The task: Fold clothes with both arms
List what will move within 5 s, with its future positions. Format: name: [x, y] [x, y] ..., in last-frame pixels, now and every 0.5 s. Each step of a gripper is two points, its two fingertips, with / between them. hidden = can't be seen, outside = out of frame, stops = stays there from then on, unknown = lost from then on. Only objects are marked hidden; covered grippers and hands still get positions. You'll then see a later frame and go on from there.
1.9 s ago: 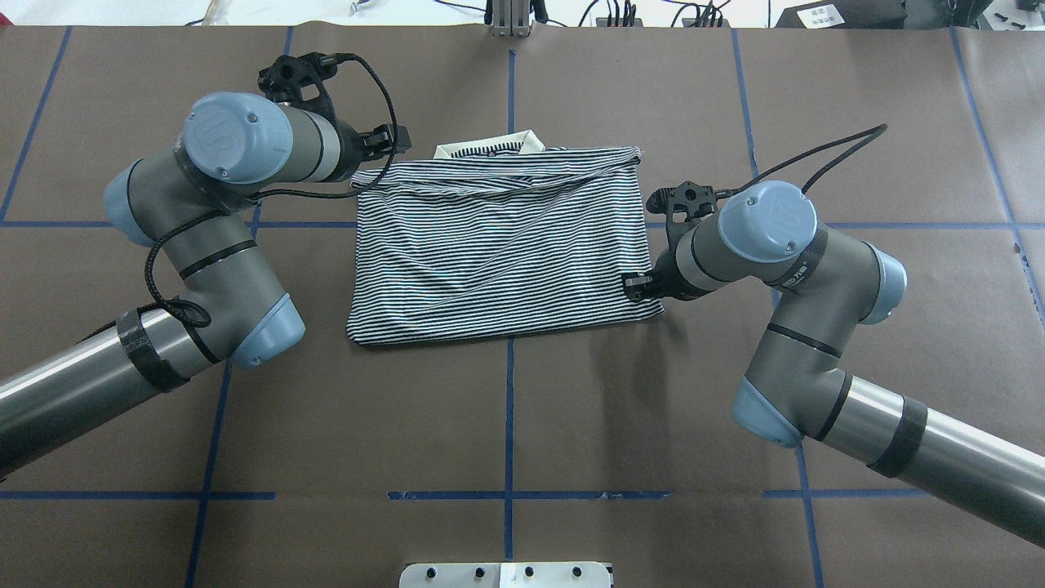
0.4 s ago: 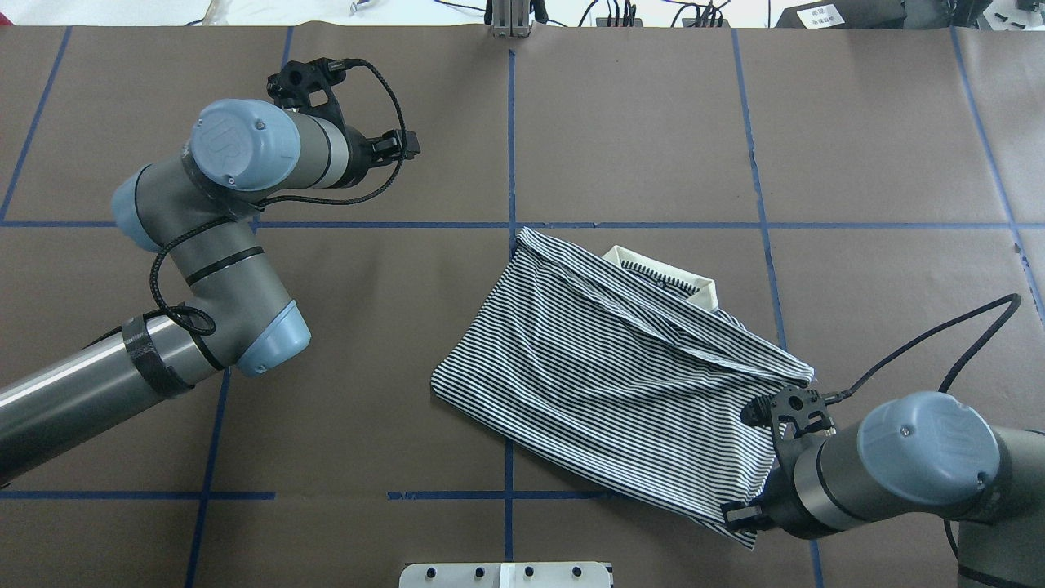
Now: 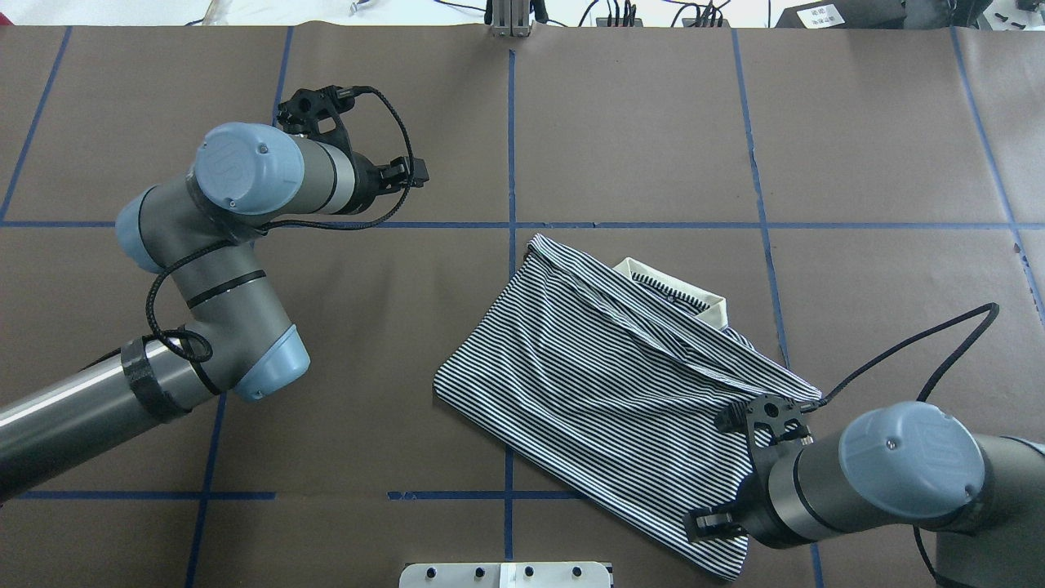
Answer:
striped shirt with cream collar: [624, 402] [624, 402] [624, 402] [624, 402] [624, 402] [623, 403] [620, 402] [596, 378] [551, 334] [505, 289] [493, 275]
robot's left gripper: [361, 191]/[416, 174] [390, 312]/[446, 286] [417, 381]/[469, 351] [424, 384]/[473, 354] [426, 393]/[473, 364] [432, 403]/[474, 377] [457, 391]/[459, 389] [432, 335]/[435, 333] [412, 225]/[414, 224] [436, 140]/[439, 139] [412, 120]/[431, 113]
robot's right gripper: [698, 534]/[728, 529] [661, 412]/[726, 412] [669, 378]/[734, 381] [670, 374]/[735, 378] [671, 372]/[736, 376] [672, 369]/[738, 373] [674, 368]/[739, 373] [675, 369]/[741, 374] [675, 366]/[740, 370] [674, 360]/[740, 365] [673, 357]/[738, 362]

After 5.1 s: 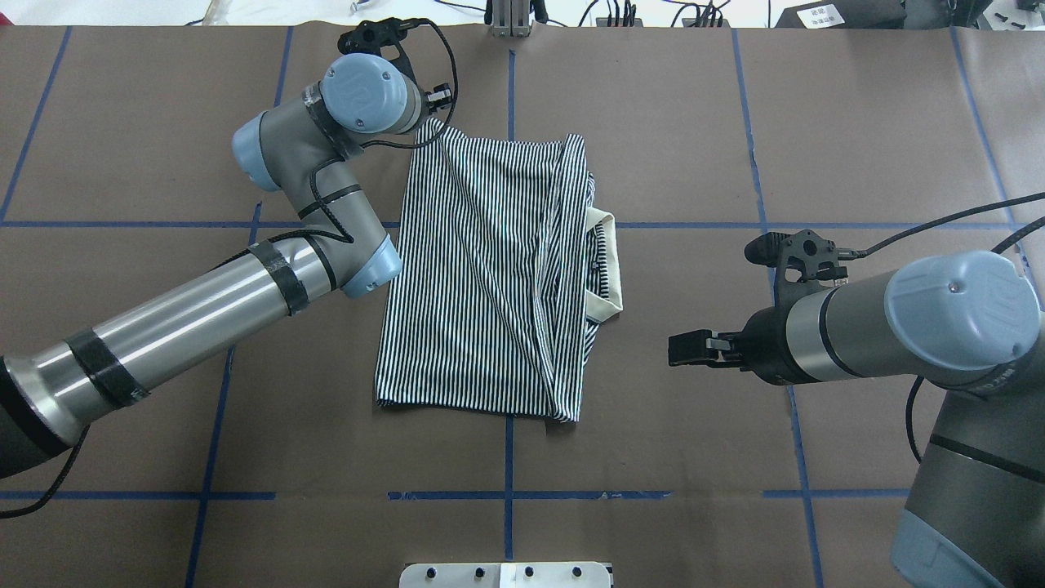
robot's left gripper: [406, 117]/[431, 109] [368, 128]/[420, 114] [343, 160]/[398, 146] [342, 167]/[397, 153] [344, 168]/[399, 154] stops
robot's right gripper: [671, 356]/[735, 361] [636, 346]/[700, 350] [567, 361]/[633, 361] [519, 372]/[581, 370] [542, 383]/[603, 379] [579, 394]/[640, 386] [643, 401]/[707, 388] [595, 316]/[660, 305] [536, 272]/[592, 265] [544, 280]/[576, 276] [540, 287]/[568, 283]

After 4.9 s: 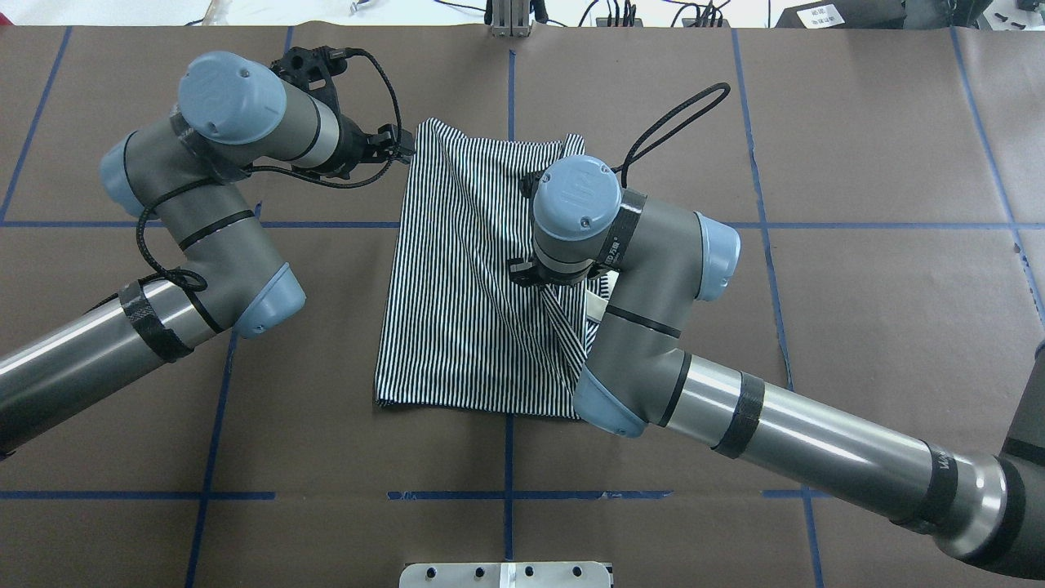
robot's right gripper: [541, 285]/[569, 282] [538, 289]/[565, 286] [544, 298]/[567, 295] [551, 304]/[558, 303] [565, 290]/[566, 290] [601, 300]/[612, 299] [597, 307]/[652, 303] [538, 231]/[597, 228] [553, 202]/[603, 196] [554, 210]/[605, 203] [549, 221]/[601, 213]

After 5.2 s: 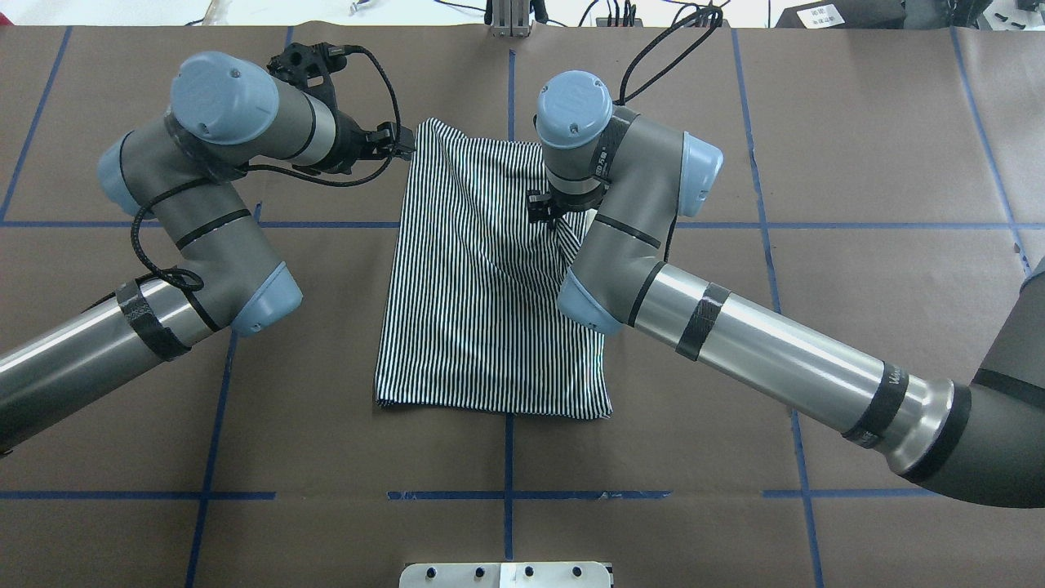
robot's left gripper: [351, 166]/[406, 154] [352, 165]/[407, 153] [354, 164]/[409, 152] [354, 165]/[409, 153] [314, 212]/[370, 199] [323, 319]/[375, 288] [364, 379]/[417, 344] [355, 391]/[408, 357] [357, 406]/[410, 373] [361, 408]/[409, 378] [383, 396]/[392, 391]
robot's right gripper: [553, 223]/[604, 214] [591, 217]/[643, 208] [669, 230]/[727, 213] [602, 188]/[661, 172] [575, 201]/[638, 194] [590, 239]/[656, 242] [586, 251]/[652, 256] stops

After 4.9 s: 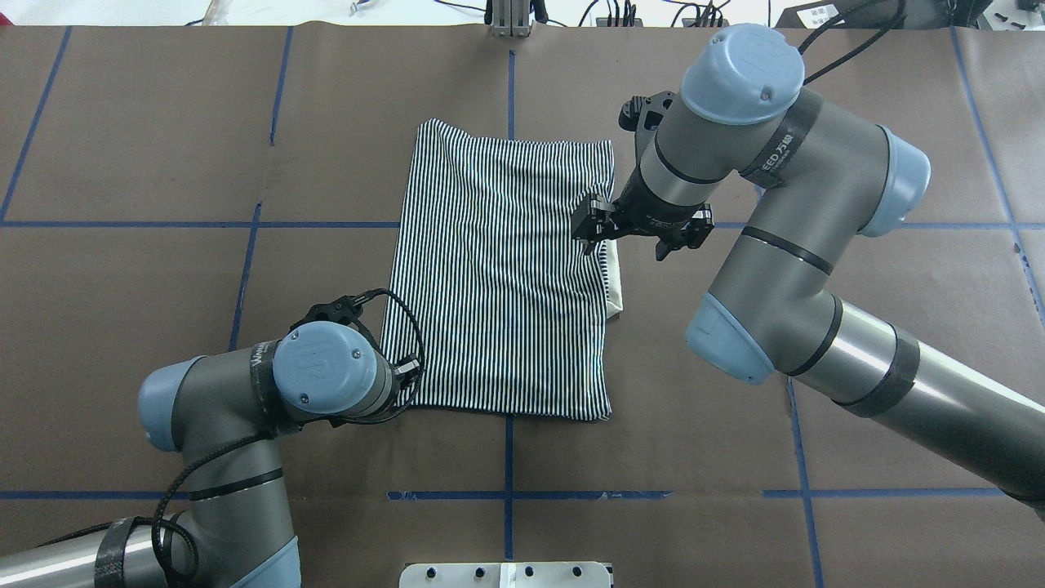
robot's left gripper: [378, 399]/[395, 388] [390, 393]/[392, 392] [390, 391]/[392, 390] [389, 388]/[391, 387] [389, 379]/[391, 379] stops
robot's right gripper: [588, 249]/[654, 254] [590, 251]/[656, 256] [569, 281]/[635, 298] [543, 339]/[599, 375] [544, 352]/[592, 394] [551, 355]/[599, 395] [554, 366]/[601, 404] [557, 374]/[591, 402] [563, 380]/[581, 395] [560, 383]/[563, 386] [558, 379]/[561, 381]

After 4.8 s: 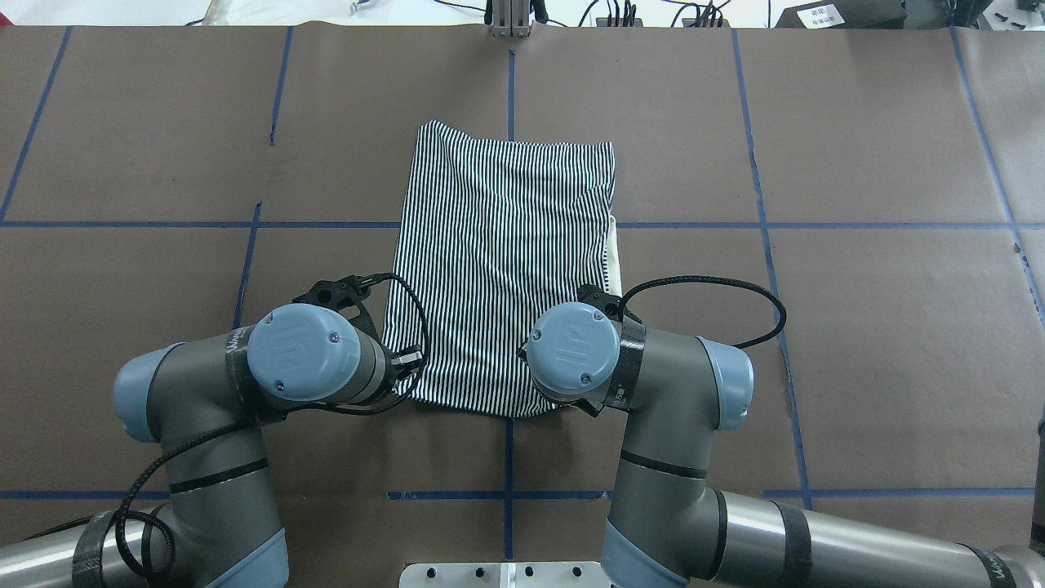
striped shirt with cream collar: [503, 271] [502, 288] [483, 344] [476, 345] [475, 310] [475, 283] [472, 259] [470, 238] stops
robot's left gripper: [390, 379]/[391, 379] [404, 398]/[405, 398] [407, 484]/[409, 483] [399, 467]/[401, 466] [387, 331]/[389, 330] [389, 289]/[391, 288] [380, 254]/[381, 253] [310, 161]/[346, 144] [290, 157]/[343, 134] [150, 124]/[211, 118] outside
robot's right gripper: [557, 382]/[560, 384] [565, 382]/[568, 384] [577, 426]/[580, 428] [553, 369]/[556, 371] [529, 267]/[531, 269] [510, 209]/[513, 211] [503, 172]/[505, 174] [491, 94]/[525, 121] [502, 91]/[552, 121] [683, 98]/[742, 107] [1012, 168]/outside

